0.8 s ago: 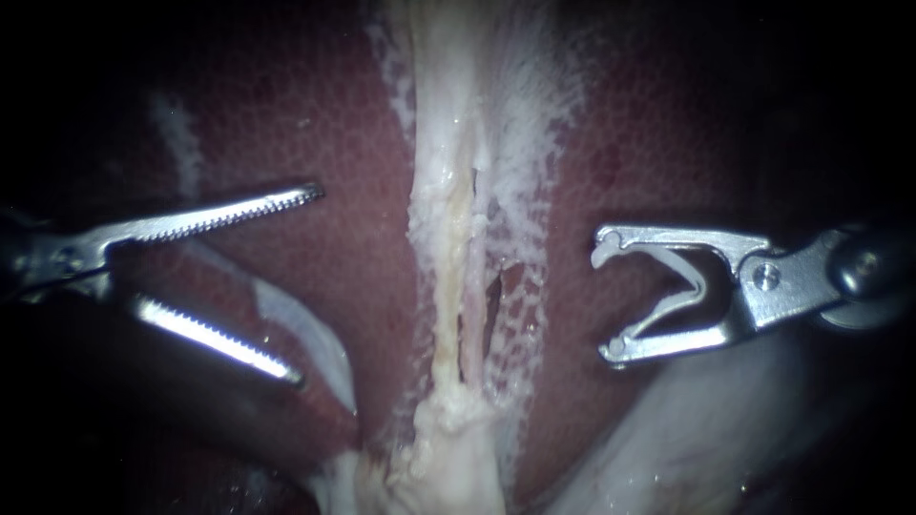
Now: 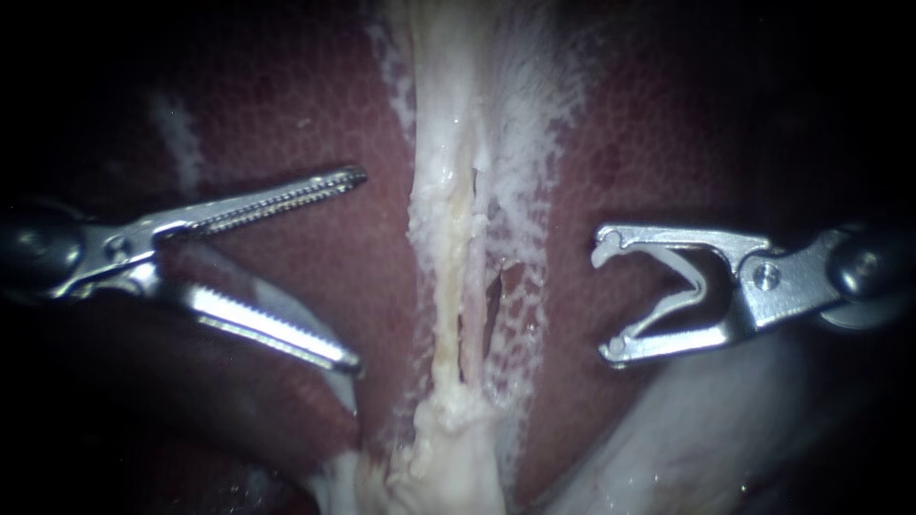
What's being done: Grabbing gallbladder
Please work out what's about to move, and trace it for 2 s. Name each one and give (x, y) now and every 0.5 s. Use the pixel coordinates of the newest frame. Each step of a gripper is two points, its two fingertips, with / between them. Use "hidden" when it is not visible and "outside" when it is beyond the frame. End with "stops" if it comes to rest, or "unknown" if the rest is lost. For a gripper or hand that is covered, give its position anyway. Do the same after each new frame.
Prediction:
left gripper: (362, 175)/(358, 368) (402, 169)/(408, 328) (428, 175)/(434, 312) (427, 185)/(430, 260) (426, 195)/(426, 207)

